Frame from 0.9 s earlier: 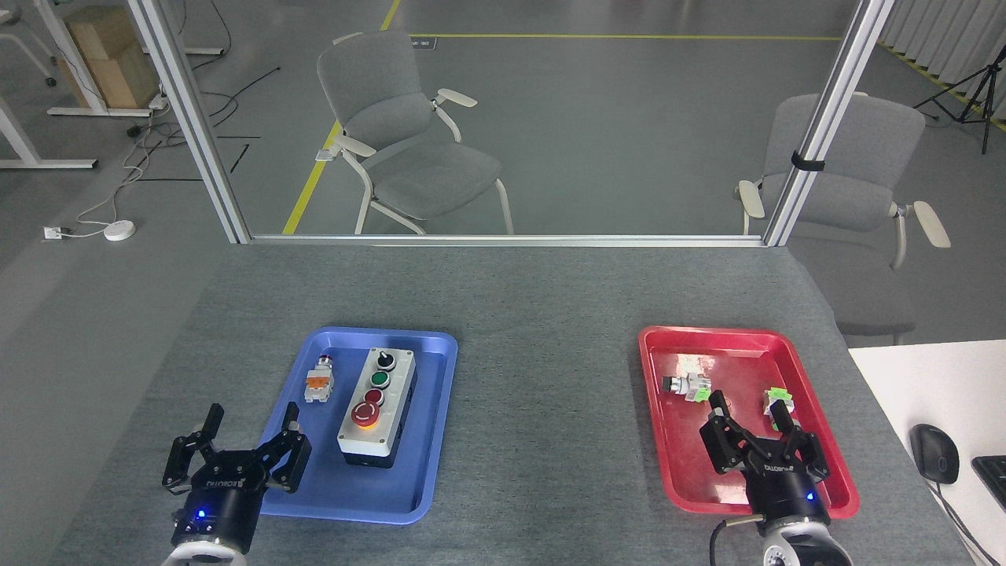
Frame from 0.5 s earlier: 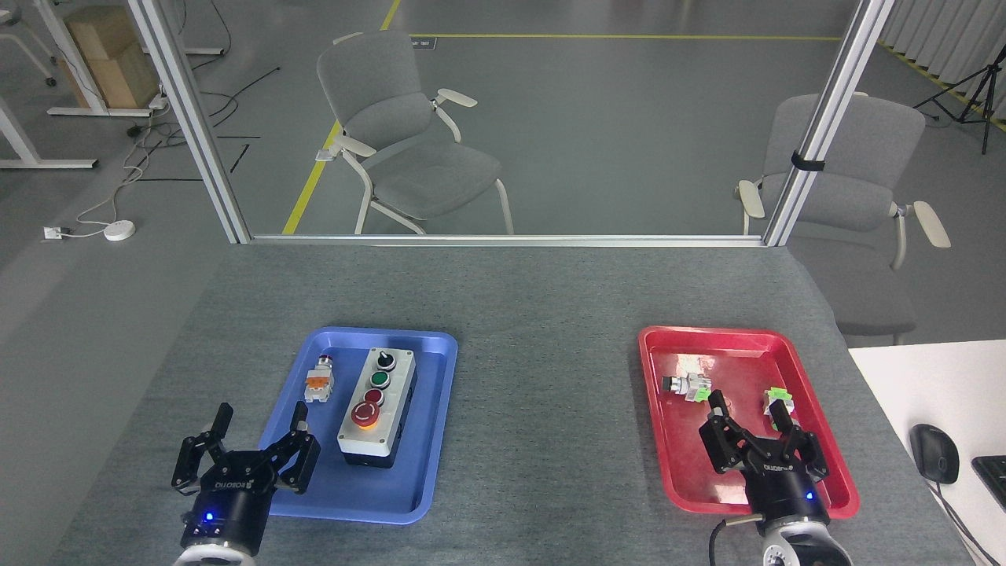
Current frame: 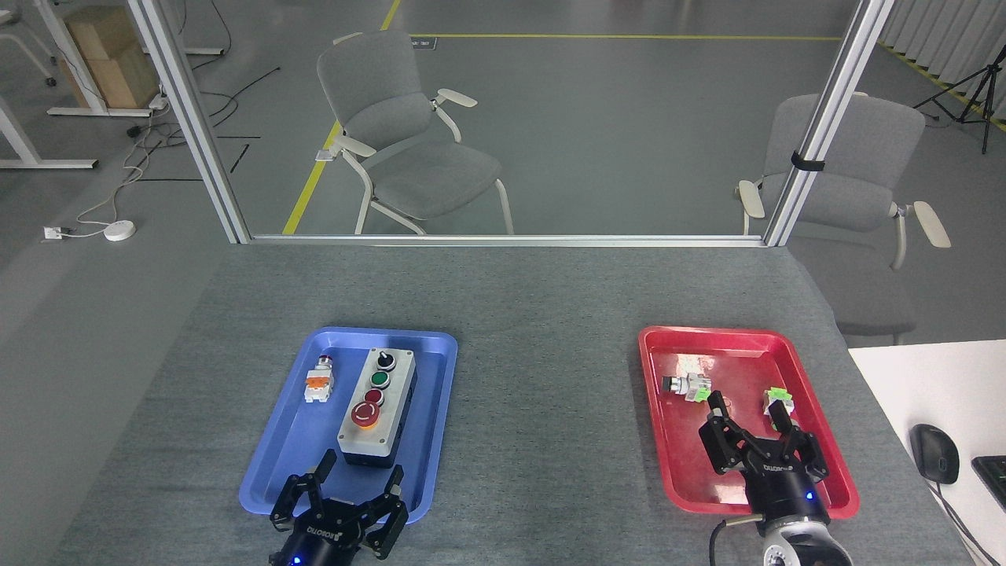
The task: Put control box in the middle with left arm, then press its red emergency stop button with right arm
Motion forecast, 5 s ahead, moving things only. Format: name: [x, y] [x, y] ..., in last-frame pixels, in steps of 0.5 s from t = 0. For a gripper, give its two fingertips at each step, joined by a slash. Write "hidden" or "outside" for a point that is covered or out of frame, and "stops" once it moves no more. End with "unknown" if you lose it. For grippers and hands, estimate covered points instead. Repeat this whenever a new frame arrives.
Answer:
grey control box with buttons: [377, 407] [377, 407] [377, 407] [379, 398] [376, 395] [379, 395] [389, 396] [397, 395] [387, 339] [495, 382] [552, 410]
robot's left gripper: [336, 452]/[396, 464] [351, 446]/[410, 455] [339, 447]/[398, 452] [335, 437]/[393, 441] [319, 426]/[377, 428] [337, 416]/[394, 420] [360, 413]/[416, 418] [393, 407]/[394, 407] [381, 350]/[381, 350] [521, 391]/[521, 391] [544, 425]/[544, 425]

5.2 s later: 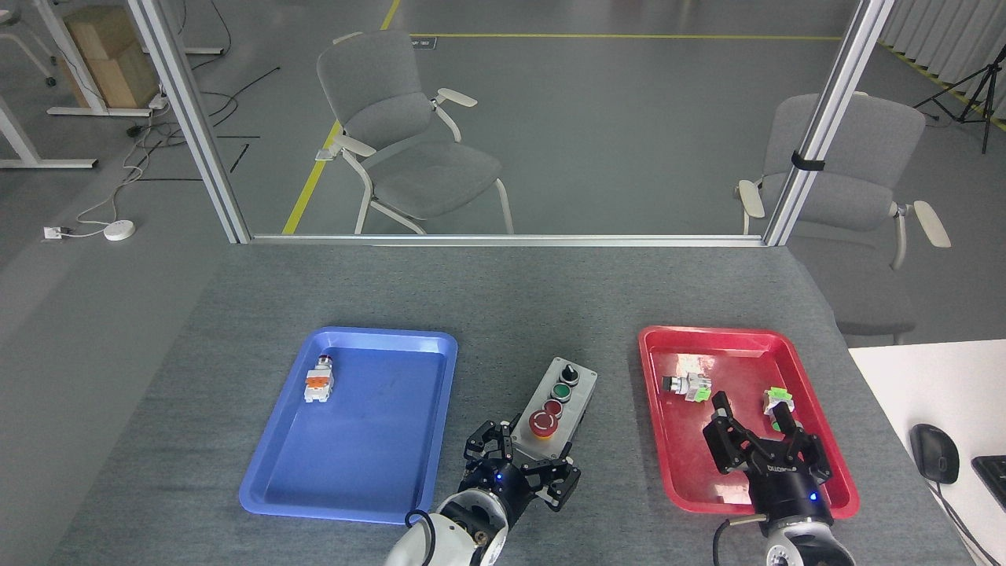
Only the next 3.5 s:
robot's left gripper: [521, 416]/[565, 438] [516, 418]/[569, 445] [428, 449]/[483, 475] [276, 380]/[337, 381] [251, 375]/[310, 367] [255, 373]/[313, 365] [252, 379]/[312, 372] [261, 409]/[320, 402]
robot's right gripper: [776, 403]/[720, 395] [750, 388]/[741, 387] [685, 355]/[685, 355] [557, 380]/[557, 380] [537, 398]/[537, 398] [526, 410]/[526, 410] [528, 419]/[526, 420] [627, 319]/[579, 324]

